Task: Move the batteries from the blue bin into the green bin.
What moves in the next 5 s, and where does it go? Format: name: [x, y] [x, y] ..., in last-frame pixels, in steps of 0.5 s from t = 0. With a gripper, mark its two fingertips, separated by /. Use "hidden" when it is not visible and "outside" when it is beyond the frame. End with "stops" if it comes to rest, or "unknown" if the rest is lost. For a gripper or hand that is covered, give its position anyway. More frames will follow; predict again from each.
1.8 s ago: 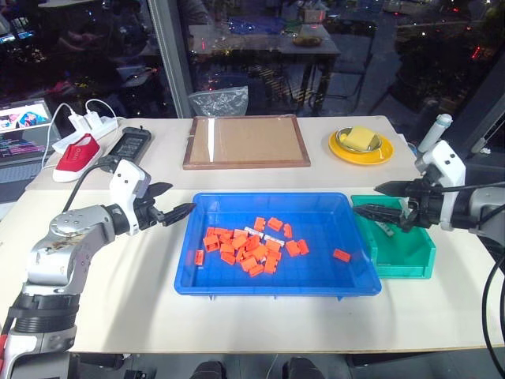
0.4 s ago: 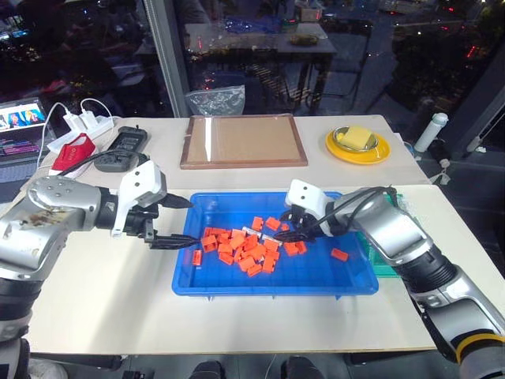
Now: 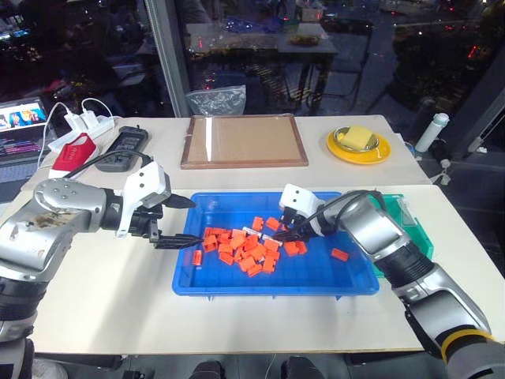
white battery: [273, 240] [273, 240] [272, 241] [271, 242] [297, 199] [337, 195] [376, 236] [383, 246] [383, 246] hidden hidden
orange block: [270, 266] [270, 266] [269, 272] [268, 277] stops
orange block: [273, 256] [273, 256] [272, 262] [272, 268] stops
orange block: [271, 246] [271, 246] [271, 251] [271, 255] stops
left gripper: [196, 205]/[204, 240] [191, 208]/[200, 242] [192, 209]/[201, 243] [193, 209]/[201, 243] [200, 206]/[208, 241] [208, 204]/[214, 239] [212, 204]/[218, 239] [206, 200]/[213, 233] [196, 200]/[206, 231] [190, 205]/[200, 236] [192, 200]/[202, 231]
right gripper: [279, 223]/[271, 237] [276, 231]/[271, 237] [276, 237]/[272, 244] [275, 239]/[271, 247] [298, 199]/[294, 205] [342, 191]/[336, 197] [390, 222]/[379, 231] [362, 197]/[348, 221] [305, 187]/[295, 219] [277, 226]/[272, 246] [267, 222]/[264, 241]

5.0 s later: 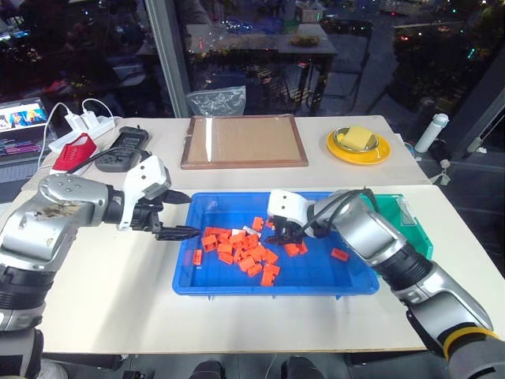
white battery: hidden hidden hidden hidden [263, 251] [269, 249] [335, 214] [376, 211] [371, 229] hidden [368, 232]
orange block: [248, 264] [240, 268] [237, 269] [234, 269] stops
orange block: [271, 257] [269, 257] [272, 259] [276, 261] [278, 262] [283, 261] stops
orange block: [259, 253] [251, 257] [248, 257] [245, 258] stops
left gripper: [192, 200]/[202, 231] [191, 200]/[201, 231] [190, 199]/[200, 231] [189, 199]/[198, 231] [189, 199]/[198, 231] [192, 202]/[201, 234] [201, 201]/[209, 234] [209, 199]/[215, 233] [203, 200]/[210, 233] [195, 205]/[203, 237] [192, 209]/[200, 242]
right gripper: [267, 222]/[264, 241] [265, 231]/[260, 250] [263, 236]/[258, 255] [261, 241]/[256, 260] [263, 244]/[258, 261] [272, 244]/[267, 254] [337, 211]/[331, 218] [380, 208]/[373, 214] [330, 194]/[321, 214] [272, 203]/[262, 233] [245, 233]/[237, 262]

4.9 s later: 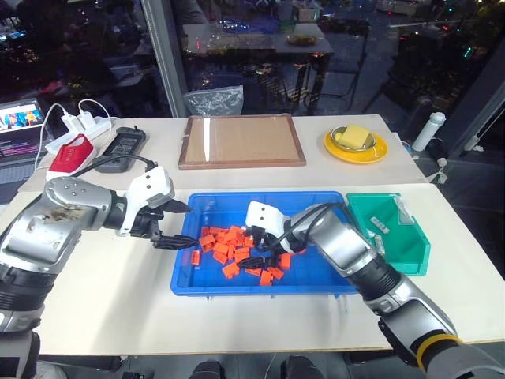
white battery: [253, 232] [253, 232] [253, 232] [253, 232] [250, 234] [246, 237] [243, 238] [243, 235] [241, 233] hidden [336, 208]
orange block: [267, 279] [277, 279] [286, 280] [294, 280] stops
orange block: [255, 270] [250, 273] [245, 275] [241, 277] stops
orange block: hidden hidden hidden [258, 226] [256, 225] [253, 224] [251, 223] [250, 222] hidden [252, 216] [252, 216]
left gripper: [192, 209]/[200, 242] [192, 210]/[199, 243] [192, 211]/[199, 244] [192, 212]/[198, 245] [191, 214]/[198, 246] [191, 216]/[197, 248] [191, 217]/[196, 250] [189, 217]/[196, 250] [187, 218]/[195, 250] [192, 217]/[198, 249] [202, 213]/[206, 245]
right gripper: [244, 234]/[237, 265] [248, 229]/[240, 254] [252, 224]/[242, 243] [254, 220]/[243, 236] [254, 224]/[244, 240] [255, 227]/[244, 245] [255, 230]/[245, 248] [251, 229]/[242, 246] [241, 226]/[235, 239] [262, 218]/[257, 223] [320, 196]/[313, 202]

